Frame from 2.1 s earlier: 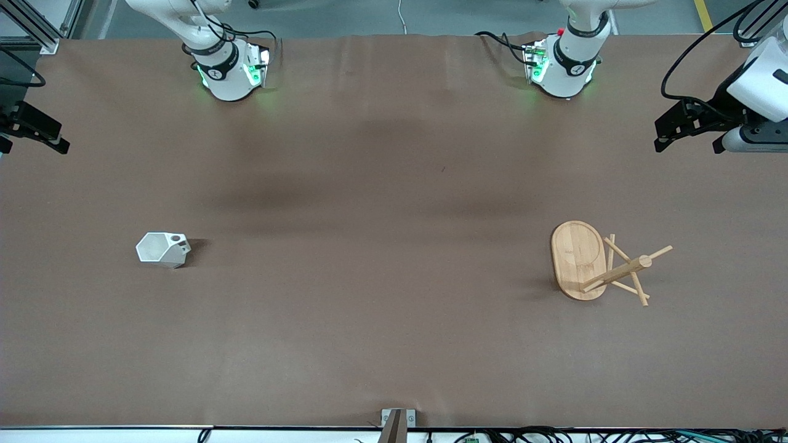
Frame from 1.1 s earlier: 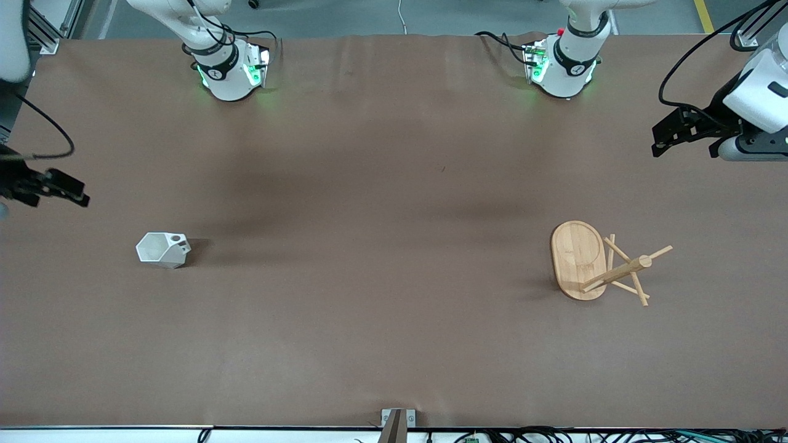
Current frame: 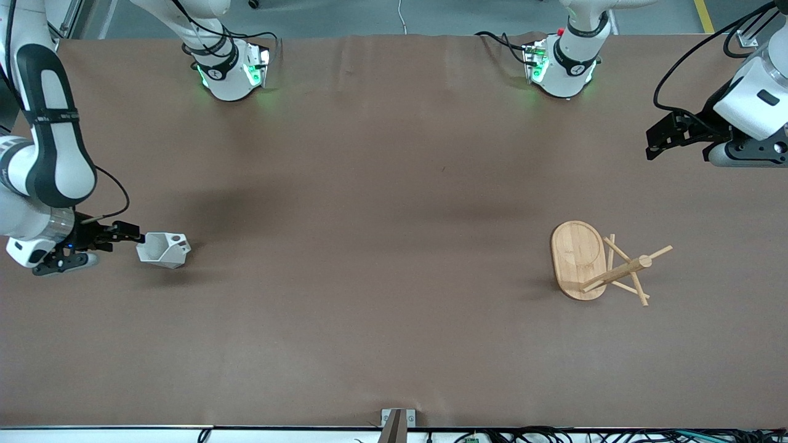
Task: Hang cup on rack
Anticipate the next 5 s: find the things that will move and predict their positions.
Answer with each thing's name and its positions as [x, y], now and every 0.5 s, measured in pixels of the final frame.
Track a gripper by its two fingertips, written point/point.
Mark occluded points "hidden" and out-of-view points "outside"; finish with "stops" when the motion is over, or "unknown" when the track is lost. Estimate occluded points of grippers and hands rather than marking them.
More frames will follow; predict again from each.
white hexagonal cup: [162, 250] [162, 250] [165, 248] [161, 245] [172, 239] [237, 233] [314, 210] [343, 176] [360, 158] [368, 153] [375, 148]
robot's left gripper: [650, 156]/[702, 157] [650, 156]/[703, 157] [651, 156]/[703, 157] [651, 156]/[703, 157] [612, 157]/[662, 163] [514, 130]/[558, 157] [458, 123]/[484, 163] [415, 122]/[436, 164] [397, 124]/[416, 166] [384, 115]/[403, 156] [387, 128]/[401, 158]
robot's right gripper: [111, 246]/[141, 239] [127, 257]/[154, 245] [143, 258]/[155, 251] [146, 252]/[148, 251] [144, 248]/[145, 247] [223, 242]/[225, 241] [303, 216]/[304, 216] [330, 181]/[330, 181] [358, 158]/[358, 158] [370, 149]/[370, 149] [371, 152]/[371, 152]

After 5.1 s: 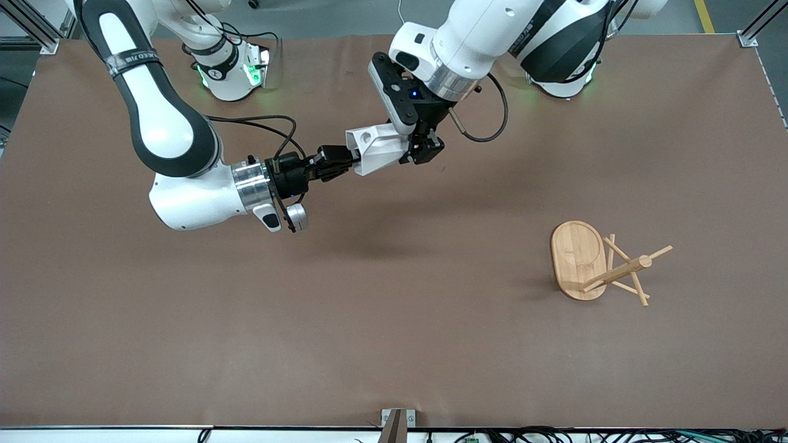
white hexagonal cup: [377, 148] [401, 170] [446, 202] [514, 227] [554, 236] [560, 229] [567, 221] [572, 220] [576, 222] [583, 230] [592, 240]
robot's left gripper: [388, 130]/[402, 160] [407, 147]/[427, 176] [443, 177]/[473, 197] [501, 209]/[535, 223] [537, 207]/[570, 215] [560, 200]/[591, 206] [560, 198]/[589, 207] [559, 196]/[587, 206] [568, 199]/[596, 211] [575, 208]/[602, 221] [587, 218]/[614, 231]
robot's right gripper: [371, 152]/[371, 150] [348, 173]/[351, 162] [236, 219]/[249, 206] [117, 208]/[152, 196] [3, 174]/[60, 164] outside/[51, 141] [10, 140]/[65, 139] stops

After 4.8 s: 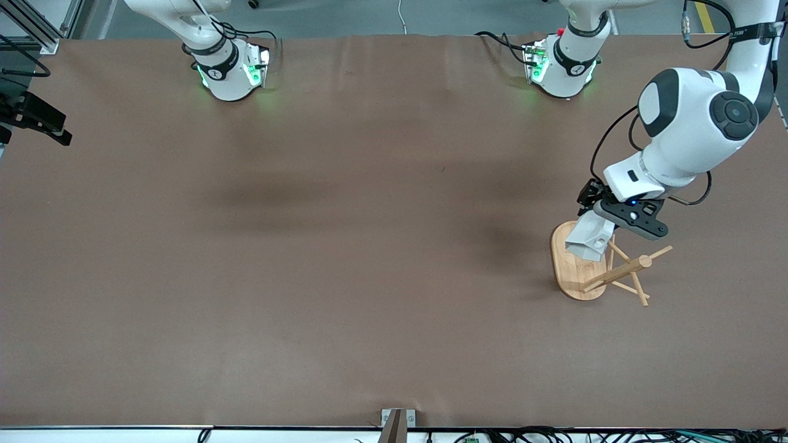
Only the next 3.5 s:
white hexagonal cup: [590, 236] [596, 243] [592, 248] [597, 259] [601, 261] stops
robot's left gripper: [582, 214]/[609, 227] [587, 221]/[614, 234] [581, 225]/[607, 237] [577, 223]/[612, 240] [583, 227]/[619, 244] [593, 207]/[634, 219] [632, 182]/[681, 186] [657, 170]/[712, 172]

